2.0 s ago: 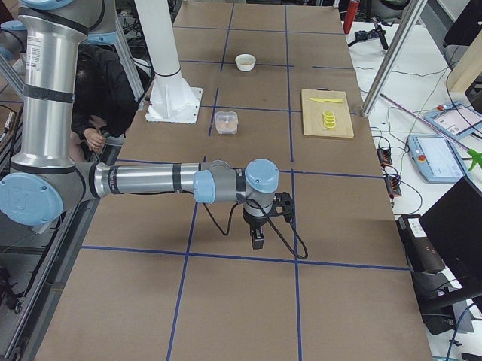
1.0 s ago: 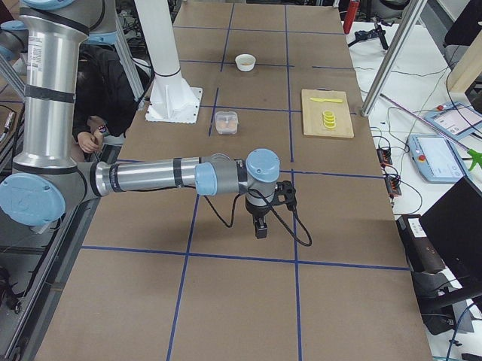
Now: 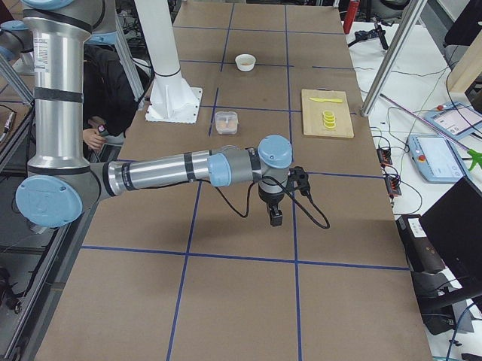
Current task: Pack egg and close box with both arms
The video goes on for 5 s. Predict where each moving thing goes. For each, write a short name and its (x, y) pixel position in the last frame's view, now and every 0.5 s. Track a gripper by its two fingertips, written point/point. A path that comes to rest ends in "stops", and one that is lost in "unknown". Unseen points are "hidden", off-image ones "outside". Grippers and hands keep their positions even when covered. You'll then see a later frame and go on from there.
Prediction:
brown egg: (246, 63) (246, 63) (246, 63) (246, 63) (246, 63) (246, 63) (246, 63) (246, 63) (249, 60) (254, 55) (260, 51)
robot's left gripper: outside (283, 4)/(276, 8) (268, 29)/(266, 32) (256, 46)/(256, 49) (248, 54)/(249, 58) (244, 59)/(244, 64) (244, 61)/(244, 66) (245, 62)/(244, 67) (245, 62)/(245, 67) (246, 63)/(246, 66) (256, 53)/(255, 57)

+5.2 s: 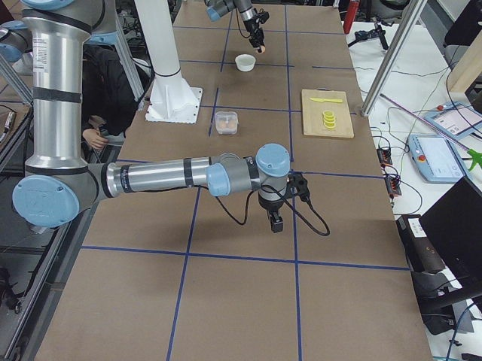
brown egg: (261, 49) (267, 53) (264, 64) (247, 88) (236, 104) (234, 112) (231, 120) stops
robot's left gripper: (262, 49)/(259, 52) (272, 47)/(266, 51) (271, 62)/(264, 65) (250, 88)/(242, 91) (237, 108)/(228, 110) (235, 112)/(226, 114) (236, 112)/(226, 114) (238, 110)/(224, 113) (250, 101)/(235, 106) (266, 84)/(252, 88) (286, 50)/(274, 57)

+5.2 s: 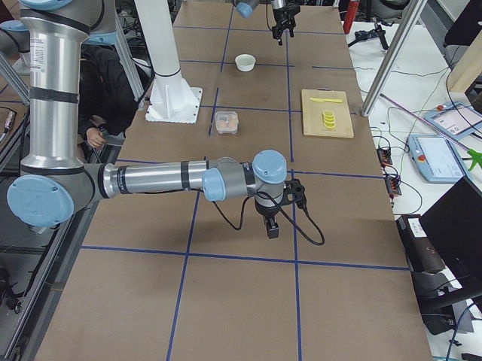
robot's left gripper: (291, 36)/(280, 44) (291, 2)/(285, 12) outside outside stops
robot's right gripper: (264, 210)/(271, 234) (264, 208)/(271, 232) (266, 194)/(273, 216) (256, 169)/(257, 178) (241, 151)/(240, 155) (228, 128)/(228, 132) (229, 115)/(229, 119) (238, 124)/(238, 129) (248, 153)/(248, 158) (257, 206)/(259, 212) (257, 232)/(259, 242)

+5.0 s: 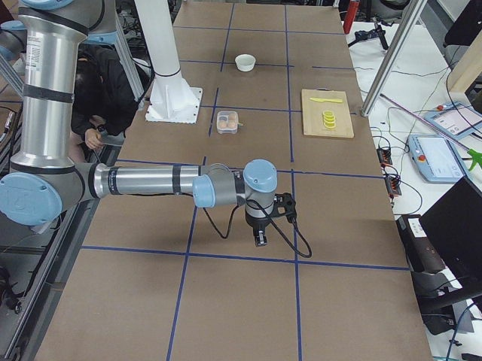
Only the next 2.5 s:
robot's right gripper: (256, 232)/(259, 243) (256, 224)/(260, 249) (255, 226)/(258, 251) (253, 227)/(256, 253) (244, 238)/(245, 264) (246, 238)/(248, 264)

